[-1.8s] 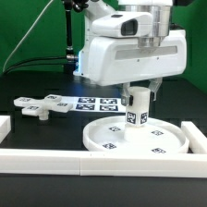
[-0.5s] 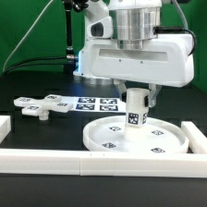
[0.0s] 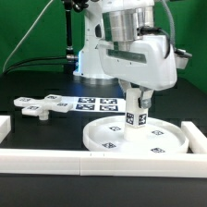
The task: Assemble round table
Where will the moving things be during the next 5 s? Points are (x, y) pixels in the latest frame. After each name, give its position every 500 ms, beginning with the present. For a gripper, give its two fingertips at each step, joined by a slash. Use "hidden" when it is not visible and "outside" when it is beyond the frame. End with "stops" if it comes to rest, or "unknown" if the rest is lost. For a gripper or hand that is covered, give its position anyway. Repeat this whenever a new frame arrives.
gripper: (131, 102)/(144, 106) (134, 102)/(141, 108) (128, 103)/(149, 109) (124, 103)/(157, 105) (123, 104)/(159, 102) (124, 105)/(156, 99) (126, 107)/(151, 98) (144, 110)/(151, 99) (147, 111)/(144, 99) (144, 110)/(137, 100) (141, 109)/(137, 101)

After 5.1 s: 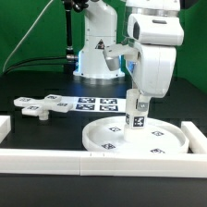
gripper: (141, 109)/(137, 101) (130, 109)/(138, 102) (127, 108)/(143, 104) (127, 106)/(149, 106) (127, 105)/(149, 108) (121, 104)/(156, 108) (121, 106)/(155, 104) (126, 108)/(151, 102) (136, 109)/(149, 100) (135, 109)/(143, 102) (134, 108)/(142, 103)

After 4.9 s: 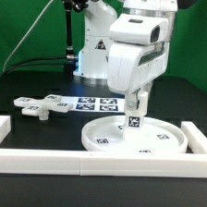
gripper: (134, 109)/(142, 102) (129, 107)/(146, 103) (126, 106)/(148, 105) (125, 105)/(146, 107) (131, 103)/(148, 108) (133, 103)/(143, 109) (137, 104)/(136, 110) (138, 103)/(139, 112) (131, 104)/(145, 111) (128, 104)/(159, 107) (123, 107)/(159, 107)

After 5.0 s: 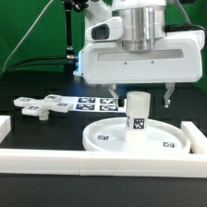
gripper: (123, 107)/(159, 107) (118, 109)/(153, 106) (125, 109)/(148, 106) (125, 107)/(147, 106) (124, 106)/(150, 107) (113, 93)/(148, 90) (113, 93)/(148, 91) (90, 82)/(123, 78) (58, 84)/(90, 79) (47, 85)/(80, 81) (36, 89)/(66, 86)

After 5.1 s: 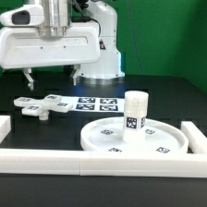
white cross-shaped table base: (43, 106) (43, 106) (43, 106) (43, 106) (43, 106) (43, 106) (46, 104) (62, 95) (78, 86) (96, 77) (123, 68)
gripper: (36, 89)/(67, 86) (31, 93)/(60, 90) (30, 96)/(59, 93) (29, 101)/(57, 97) (29, 104)/(57, 100) (27, 107)/(55, 103) (28, 108)/(55, 103) (35, 107)/(54, 104) (58, 88)/(78, 85) (77, 80)/(99, 77) (101, 67)/(124, 64)

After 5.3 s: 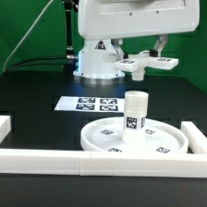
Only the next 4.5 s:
white cross-shaped table base: (140, 63) (141, 70) (139, 78) (137, 84) (138, 90) (138, 90) (138, 90) (139, 90) stops
gripper: (127, 63)/(151, 60) (128, 70)/(151, 67) (127, 79)/(149, 76) (125, 84)/(147, 81) (126, 90)/(148, 88) (126, 90)/(148, 88) (125, 90)/(149, 88) (128, 89)/(152, 90) (132, 89)/(148, 92) (136, 88)/(143, 93)

